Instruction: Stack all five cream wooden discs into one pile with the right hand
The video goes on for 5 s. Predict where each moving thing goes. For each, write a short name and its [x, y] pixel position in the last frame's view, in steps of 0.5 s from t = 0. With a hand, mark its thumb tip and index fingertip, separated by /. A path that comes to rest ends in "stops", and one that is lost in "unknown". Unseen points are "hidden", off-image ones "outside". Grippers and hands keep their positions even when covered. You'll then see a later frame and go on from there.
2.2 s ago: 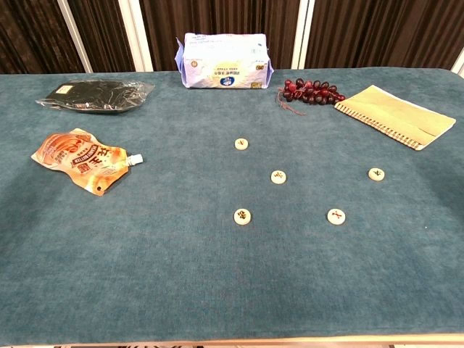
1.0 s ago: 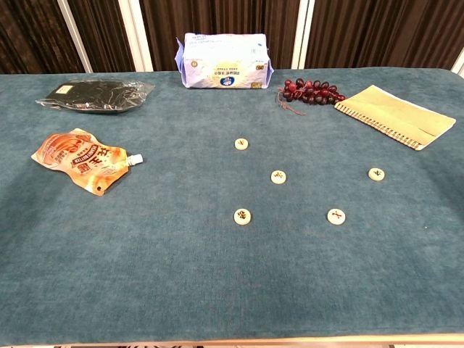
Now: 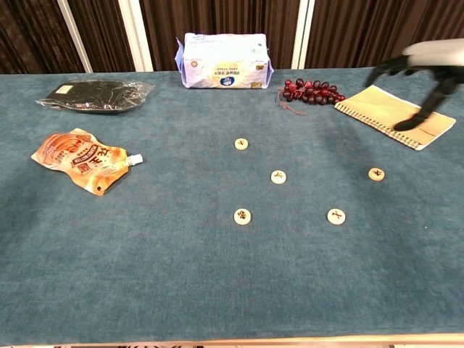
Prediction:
cream wooden disc with red character: [241, 144] [241, 144] [241, 144] [241, 144] [241, 144] [241, 144] [242, 144] [243, 144] [243, 141] [251, 136] [270, 157]
right robot hand: [396, 128]/[368, 83] [305, 129]/[290, 98] [261, 136]/[253, 113] [241, 143]/[236, 126] [238, 146]/[235, 134] [237, 147]/[234, 136] [240, 148]/[239, 139] [243, 149]/[242, 140] [243, 146]/[242, 136] [252, 141]/[249, 131] [272, 162]/[266, 151]

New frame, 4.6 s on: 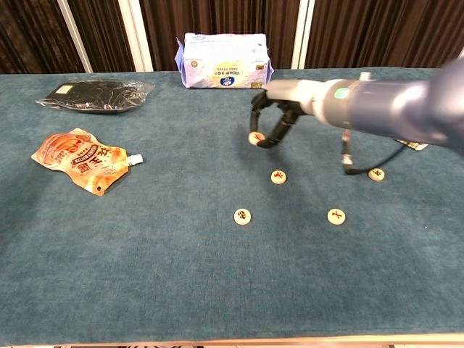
cream wooden disc with red character: [257, 138] [273, 162] [279, 175] [273, 174] [274, 173] [277, 173] stops
right robot hand: [259, 144]/[254, 133] [275, 167]/[269, 155] [281, 181]/[275, 168] [275, 180]/[269, 168] [276, 178]/[270, 166] [279, 178]/[274, 167] [281, 179]/[275, 167] [282, 177]/[274, 166] [284, 175]/[275, 165] stops

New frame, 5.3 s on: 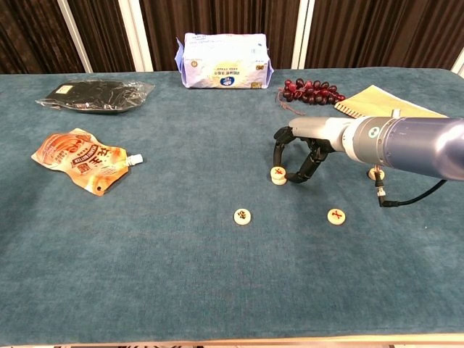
right robot hand: [287, 176]/[277, 166] [289, 175]/[280, 166] [293, 153]/[276, 130] [359, 138]/[337, 109] [388, 154]/[367, 129] [391, 173]/[373, 153] [385, 178]/[370, 163] [382, 179]/[372, 168] [383, 180]/[374, 169] stops

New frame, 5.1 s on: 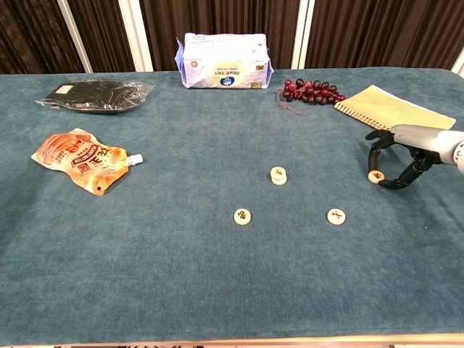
cream wooden disc with black character: [376, 177] [365, 162] [315, 156] [285, 161] [284, 166] [281, 167] stops
right robot hand: [381, 183]/[373, 170] [370, 167]/[362, 155] [320, 161]/[311, 149] [290, 166]/[281, 154] [289, 171]/[280, 159] [286, 172]/[278, 160] [284, 173]/[274, 161] [284, 170]/[271, 157] [289, 161]/[275, 147] [327, 155]/[305, 133] [353, 176]/[325, 149]

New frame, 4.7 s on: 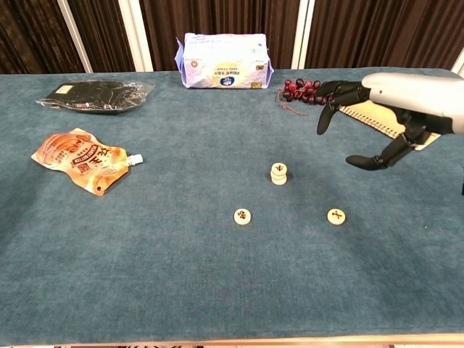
cream wooden disc with red character: [336, 217] [336, 217] [336, 217] [336, 217] [336, 217] [337, 218] [338, 221] [335, 214] [324, 181] [300, 161] [282, 159]
right robot hand: [348, 159]/[320, 133] [358, 191]/[329, 163] [370, 218]/[344, 190] [359, 221]/[336, 197] [350, 224]/[332, 205] [348, 227]/[333, 209] [346, 229]/[334, 214] [341, 221]/[331, 206] [331, 187]/[320, 172] [306, 167]/[296, 154] [287, 164]/[278, 152]

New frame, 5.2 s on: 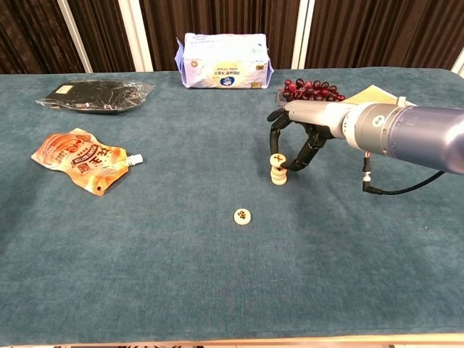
right robot hand: [283, 165]/[275, 153] [285, 168]/[277, 156] [285, 169]/[277, 158] [284, 166]/[275, 156] [283, 161]/[272, 149] [270, 184]/[250, 161] [257, 216]/[228, 184] [254, 224]/[227, 195] [258, 227]/[237, 204] [259, 228]/[241, 210] [256, 229]/[240, 212]

